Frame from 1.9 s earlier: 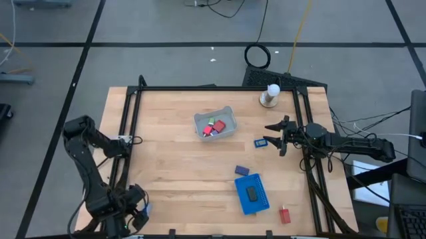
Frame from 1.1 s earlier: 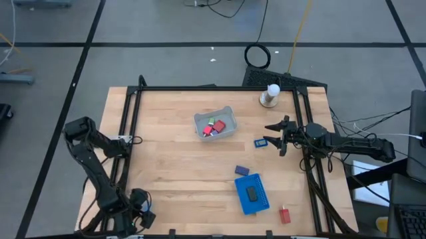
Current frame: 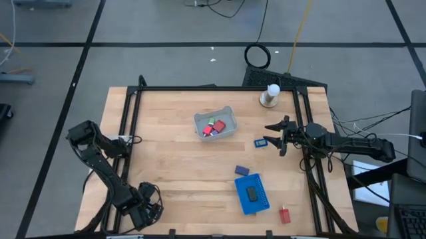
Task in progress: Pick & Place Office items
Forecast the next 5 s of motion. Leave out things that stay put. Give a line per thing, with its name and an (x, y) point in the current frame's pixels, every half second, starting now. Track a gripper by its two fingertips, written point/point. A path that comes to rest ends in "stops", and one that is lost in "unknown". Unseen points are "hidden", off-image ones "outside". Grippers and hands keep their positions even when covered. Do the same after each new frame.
light blue ink bottle: hidden hidden hidden hidden (168, 212) (197, 190) (220, 157) (221, 129) (214, 115) (213, 119) (213, 122)
robot's left gripper: (139, 203)/(153, 210) (140, 206)/(153, 212) (145, 209)/(148, 212) (152, 217)/(154, 221) (170, 217)/(172, 221) (201, 195)/(203, 200) (224, 158)/(226, 162) (224, 128)/(227, 132) (215, 112)/(218, 115) (214, 117)/(217, 120) (215, 120)/(218, 124)

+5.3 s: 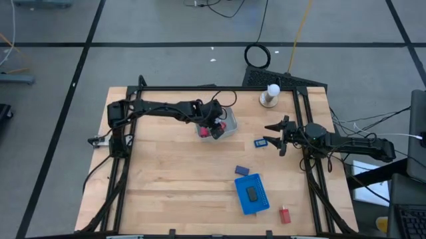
robot's left gripper: (216, 120)/(221, 127) (221, 120)/(226, 128) (222, 108)/(226, 115) stops
robot's right gripper: (263, 137)/(265, 129) (263, 138)/(265, 129) (263, 138)/(265, 128) (269, 128)/(267, 123) (278, 125)/(273, 121) (271, 131)/(268, 124) (256, 139)/(258, 130) (264, 134)/(267, 125) (264, 136)/(267, 126) (264, 138)/(263, 128) (264, 146)/(261, 130)

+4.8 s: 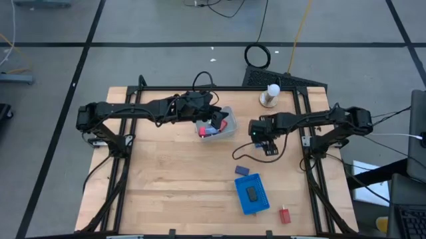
robot's right gripper: (265, 144)/(263, 131) (260, 147)/(257, 131) (258, 150)/(254, 134) (264, 150)/(260, 135) (264, 154)/(260, 139) (263, 153)/(259, 138) (264, 154)/(261, 139) (264, 151)/(262, 139) (264, 148)/(264, 142) (264, 148)/(264, 143) (259, 140)/(260, 135)

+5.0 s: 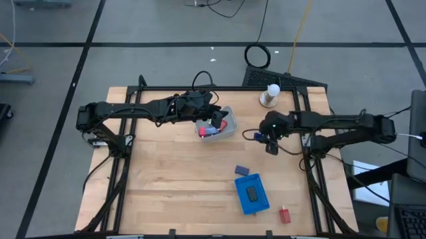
small blue labelled box: (260, 137) (253, 137) (252, 155) (253, 179) (253, 185) (251, 186) (249, 186) (246, 185) stops
robot's right gripper: (259, 140)/(260, 135) (254, 141)/(254, 134) (253, 160)/(251, 153) (253, 185)/(249, 179) (252, 189)/(249, 183) (252, 186)/(250, 180) (249, 188)/(247, 181) (249, 190)/(246, 179) (250, 181)/(247, 169) (258, 176)/(255, 163) (265, 175)/(262, 162)

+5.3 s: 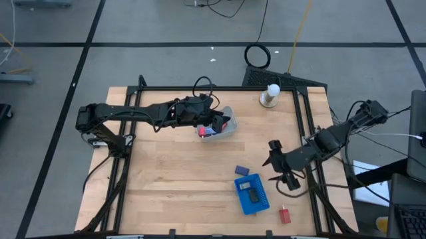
robot's left gripper: (224, 113)/(231, 118) (225, 120)/(232, 124) stops
robot's right gripper: (269, 179)/(264, 166) (279, 191)/(269, 179) (280, 193)/(270, 182) (301, 205)/(288, 199) (303, 210)/(290, 206) (300, 220)/(287, 218) (294, 216)/(282, 215) (290, 214)/(278, 213) (289, 217)/(277, 217) (288, 215)/(280, 214) (289, 216)/(284, 215)

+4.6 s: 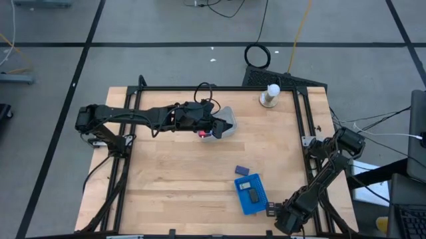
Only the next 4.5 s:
red ink bottle: hidden hidden (290, 216) (278, 197) (263, 175) (245, 153) (235, 132) (231, 109) (220, 107) (215, 110)
robot's left gripper: (227, 121)/(233, 125) (227, 121)/(233, 125) (227, 121)/(233, 125) (227, 121)/(233, 125) (227, 121)/(233, 125) (234, 115)/(237, 123) (223, 98)/(226, 108) (211, 97)/(213, 109) (207, 95)/(209, 106) (208, 94)/(210, 105)
robot's right gripper: (287, 215)/(281, 214) (290, 217)/(284, 216) (291, 215)/(285, 213) (282, 198)/(277, 193) (260, 177)/(258, 172) (243, 156)/(243, 150) (234, 134)/(235, 129) (229, 110)/(231, 106) (217, 108)/(218, 104) (214, 115)/(214, 111)

